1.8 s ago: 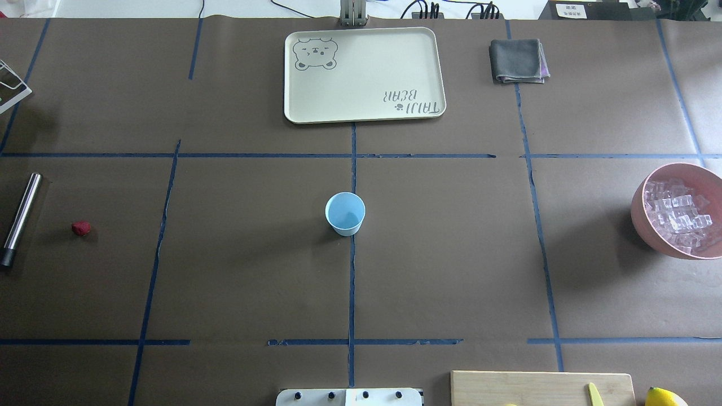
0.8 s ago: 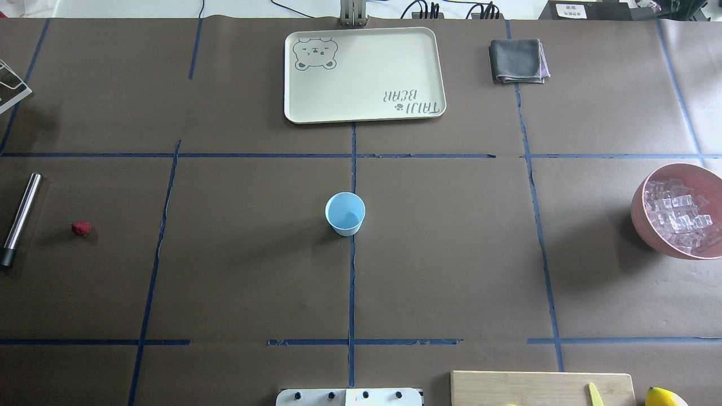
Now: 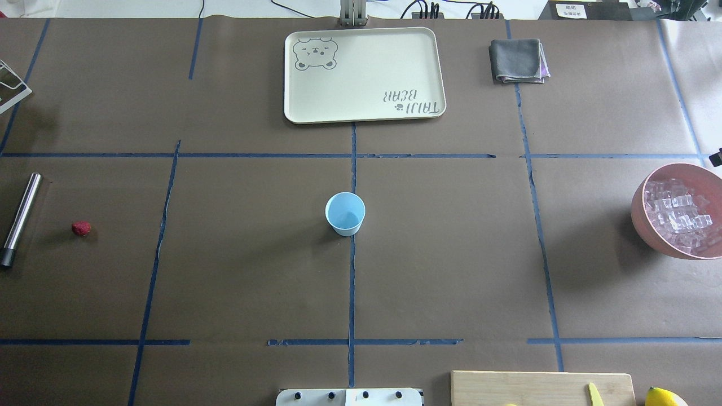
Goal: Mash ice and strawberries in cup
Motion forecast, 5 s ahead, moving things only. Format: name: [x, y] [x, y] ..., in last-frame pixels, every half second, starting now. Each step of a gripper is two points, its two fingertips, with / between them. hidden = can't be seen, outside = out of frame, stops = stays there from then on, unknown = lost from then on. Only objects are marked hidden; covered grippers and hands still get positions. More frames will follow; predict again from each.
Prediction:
clear ice cube: [679, 203] [679, 203] [679, 203] [679, 203] [679, 203] [661, 178] [627, 147] [517, 144] [409, 171] [357, 197] [345, 215]
robot's right gripper: [710, 163]/outside [671, 185]/[709, 175] [665, 198]/[698, 188] [667, 205]/[696, 197] [671, 205]/[690, 200] [672, 198]/[682, 195] [625, 146]/[637, 142] [510, 142]/[522, 140] [396, 171]/[409, 170] [342, 202]/[354, 202] [338, 216]/[351, 215]

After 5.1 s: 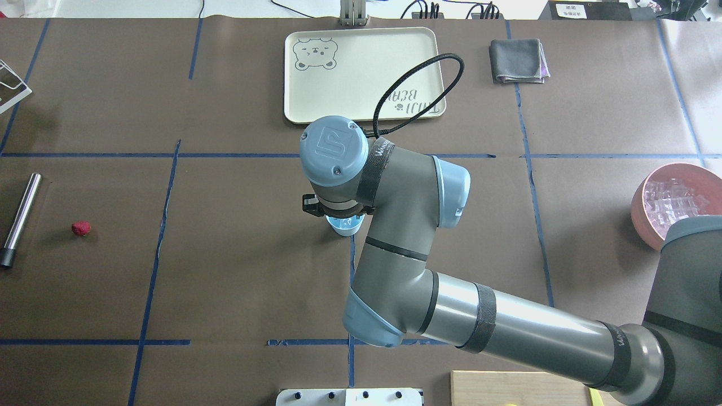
robot's right gripper: [337, 216]/[353, 215] [324, 209]/[369, 207] [384, 176]/[429, 173] [518, 170]/[563, 158] [616, 187]/[658, 172] [647, 212]/[685, 197] [654, 221]/[685, 208] [663, 227]/[693, 215] stops

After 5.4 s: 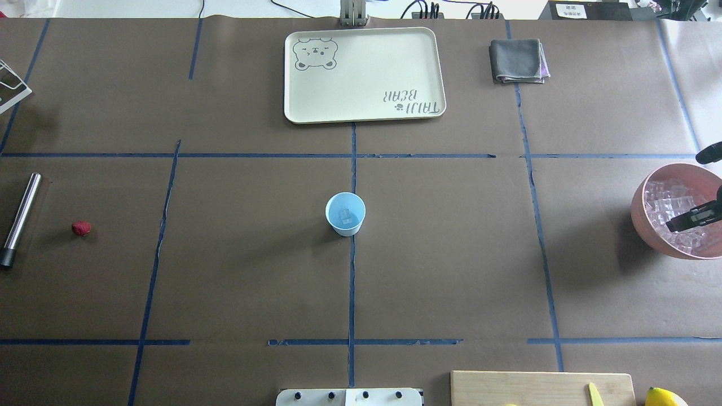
clear ice cube: [671, 228] [667, 216] [663, 205] [614, 177] [509, 154] [397, 177] [345, 201] [345, 211] [350, 217] stops
robot's right gripper: [667, 228]/[692, 219] [671, 229]/[689, 222] [671, 220]/[681, 216] [619, 168]/[630, 165] [499, 150]/[511, 149] [388, 178]/[400, 179] [328, 200]/[339, 201] [336, 208]/[346, 209] [326, 206]/[361, 207] [323, 203]/[369, 205] [396, 184]/[443, 181]

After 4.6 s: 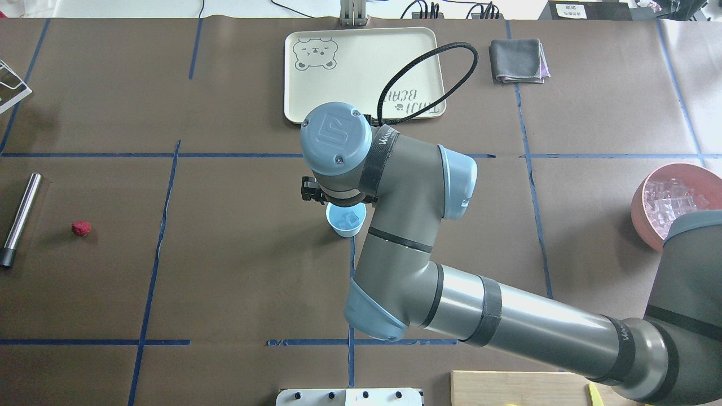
robot's right gripper: [327, 201]/[372, 202] [411, 181]/[458, 177] [538, 176]/[585, 164] [650, 191]/[696, 176] [690, 221]/outside [699, 228]/outside [685, 235]/[711, 231] [670, 242]/[694, 239] [673, 245]/[696, 243] [672, 249]/[695, 246] [673, 252]/[695, 250]

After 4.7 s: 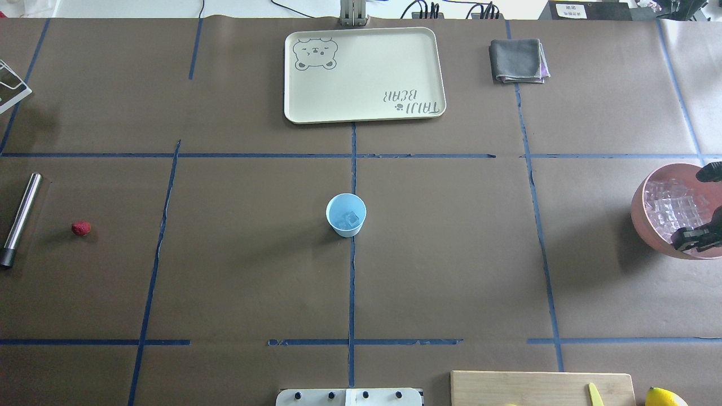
clear ice cube: [681, 244] [680, 244] [680, 245] [680, 244] [682, 242] [684, 233] [659, 200] [533, 150] [434, 153] [344, 178] [340, 199]
robot's right gripper: [672, 250]/[695, 248] [673, 253]/[695, 251] [673, 252]/[687, 250] [671, 249]/[684, 248] [671, 247]/[684, 245] [683, 231]/[697, 230] [642, 185]/[656, 183] [527, 141]/[541, 138] [419, 151]/[434, 151] [333, 178]/[348, 178] [334, 196]/[348, 196]

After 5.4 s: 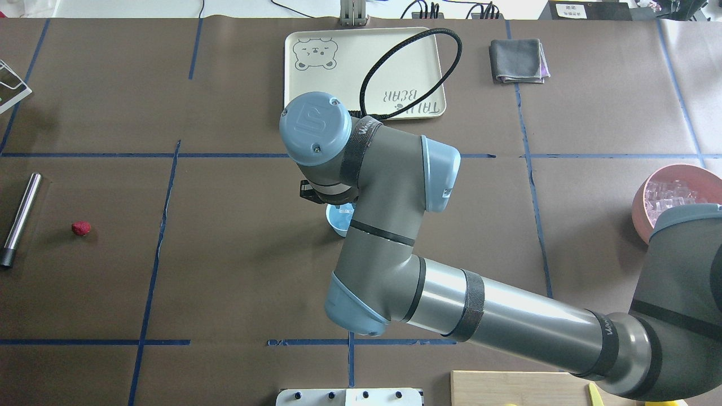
robot's left gripper: outside outside outside outside outside outside outside outside [27, 183]/[70, 187] [46, 208]/[88, 213] [47, 216]/[89, 221]
robot's right gripper: [338, 204]/[353, 204] [324, 206]/[366, 206] [342, 164]/[389, 164] [432, 104]/[479, 98] [578, 91]/[621, 78] [703, 118]/outside outside outside stops

